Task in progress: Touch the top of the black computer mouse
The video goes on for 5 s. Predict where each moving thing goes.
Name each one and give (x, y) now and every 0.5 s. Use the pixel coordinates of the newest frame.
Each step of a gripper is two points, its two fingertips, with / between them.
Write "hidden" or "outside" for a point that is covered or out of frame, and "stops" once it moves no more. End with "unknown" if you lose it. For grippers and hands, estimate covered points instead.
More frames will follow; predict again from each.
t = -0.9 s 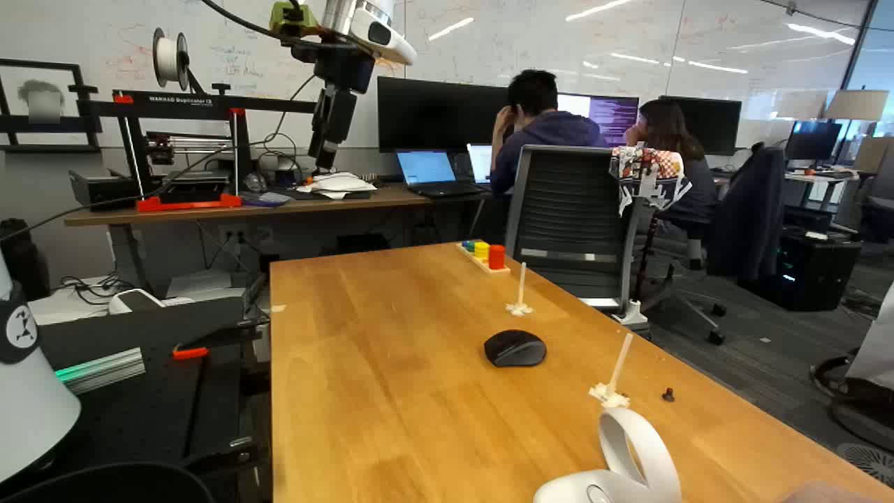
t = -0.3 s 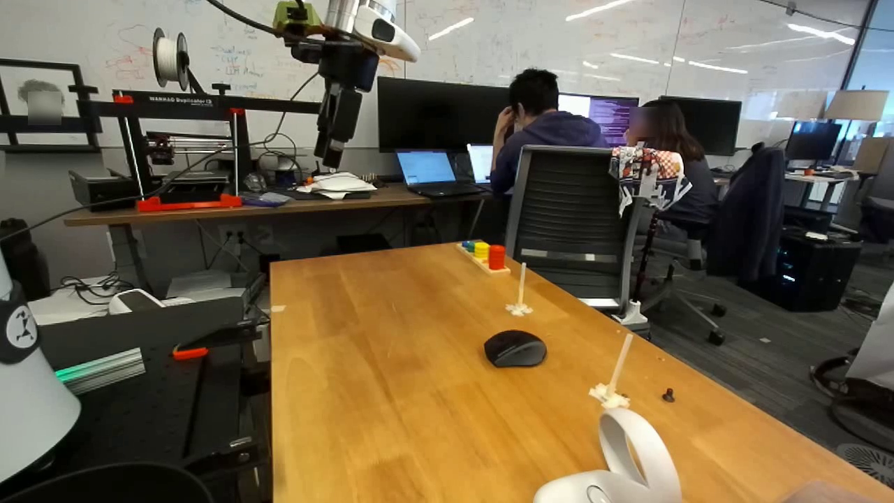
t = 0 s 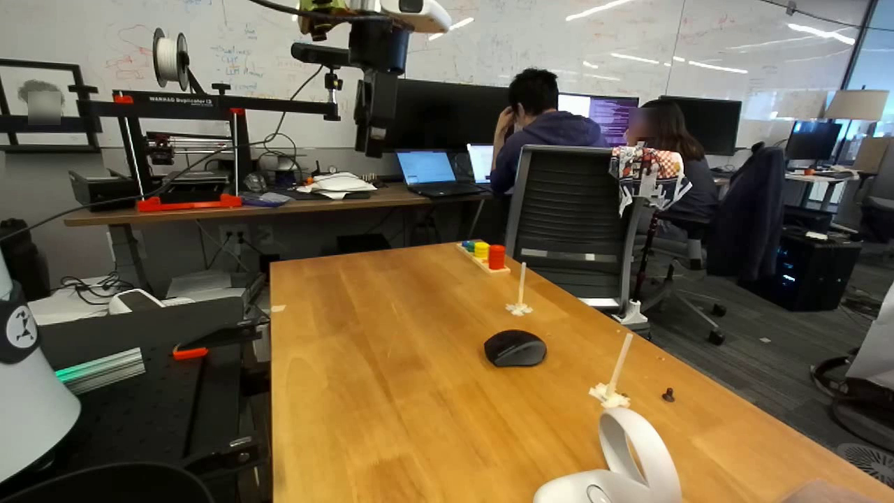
gripper: (374, 158)/(363, 154) (449, 149)/(440, 148) (488, 182)/(488, 182) (497, 239)/(497, 239) (499, 281)/(499, 281) (495, 303)/(495, 303) (499, 324)/(499, 323) (500, 339)/(500, 339) (497, 349)/(497, 349) (496, 350)/(496, 350) (503, 325)/(503, 325)

